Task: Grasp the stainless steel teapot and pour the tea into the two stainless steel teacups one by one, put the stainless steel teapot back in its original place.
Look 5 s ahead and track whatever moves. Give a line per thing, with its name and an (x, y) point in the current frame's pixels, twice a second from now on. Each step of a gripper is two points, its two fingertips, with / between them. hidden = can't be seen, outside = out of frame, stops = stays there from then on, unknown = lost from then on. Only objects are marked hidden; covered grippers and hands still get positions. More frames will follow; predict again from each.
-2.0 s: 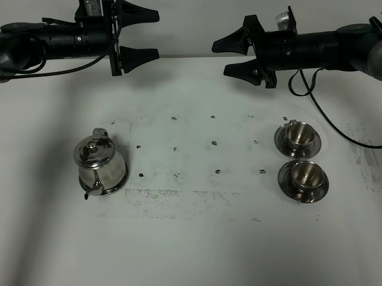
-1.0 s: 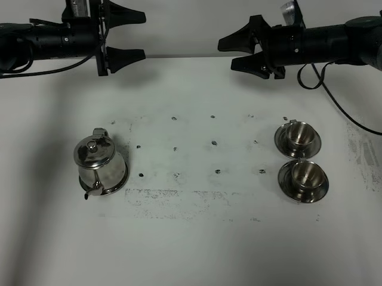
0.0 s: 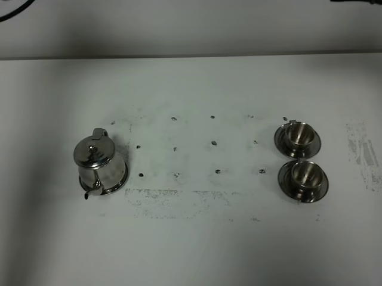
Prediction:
right gripper: (319, 0)/(331, 0) (370, 21)/(381, 39) outside outside outside outside outside outside outside outside outside

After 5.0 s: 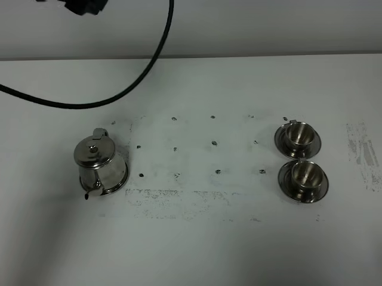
left gripper: (95, 12)/(80, 13) (150, 67)/(129, 62) (130, 108)/(116, 100) (110, 110)/(91, 101) (122, 122)/(106, 113) (121, 127)/(105, 119) (120, 133)/(104, 125) (119, 139)/(103, 131) (114, 139)/(97, 133) (110, 134)/(91, 132) (107, 129)/(86, 129)

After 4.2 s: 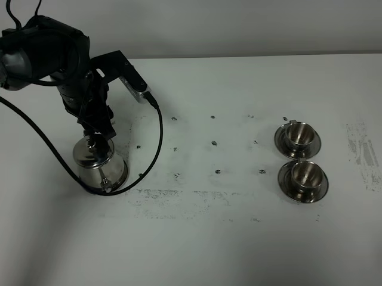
stainless steel teapot: (98, 163) (97, 162) (95, 162) (94, 161) (93, 162) (93, 163) (93, 163) (93, 164) (92, 166) stops
left gripper: (111, 136)/(94, 133) (108, 132)/(88, 131) (106, 127)/(83, 128) (103, 122)/(78, 125) (93, 129)/(69, 132) (92, 132)/(71, 137) (92, 130)/(71, 136) (91, 133)/(71, 140) (89, 138)/(67, 146) (81, 142)/(60, 151) (71, 151)/(52, 156)

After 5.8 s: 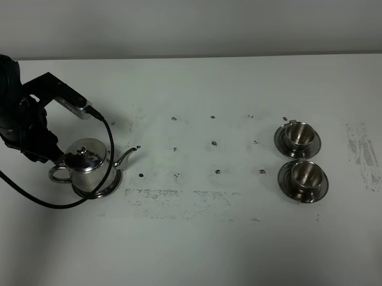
left gripper: (62, 161)/(45, 161) (60, 165)/(45, 165) (62, 169)/(47, 169) (63, 172)/(47, 177) (65, 174)/(49, 182) (66, 175)/(50, 183) (66, 176)/(50, 185) (65, 176)/(49, 185) (69, 169)/(56, 173) (81, 172)/(68, 176) (69, 178)/(57, 182)

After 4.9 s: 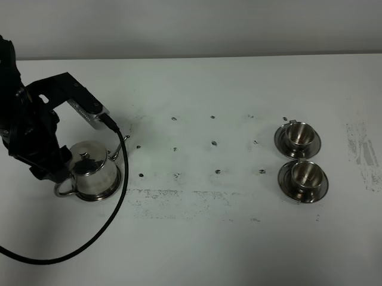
left gripper: (67, 178)/(55, 181) (77, 180)/(65, 188) (80, 181)/(67, 191) (81, 182)/(68, 190) (86, 182)/(72, 191) (88, 184)/(75, 193) stops

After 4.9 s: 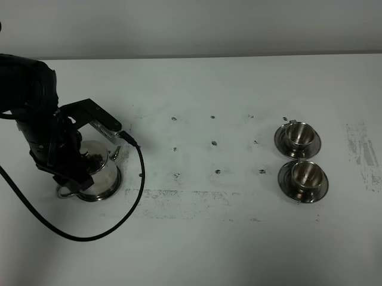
stainless steel teapot: (92, 170) (93, 171) (94, 171) (94, 165) (96, 152) (107, 134) (131, 112) (158, 101) (192, 96) (215, 92) (232, 94)
left gripper: (88, 184)/(75, 191) (89, 186)/(74, 192) (91, 186)/(74, 191) (93, 180)/(75, 185) (90, 169)/(75, 172) (89, 150)/(76, 156) (102, 119)/(84, 133) (128, 103)/(109, 114) (164, 95)/(143, 109) (188, 91)/(168, 108) (205, 93)/(184, 112)

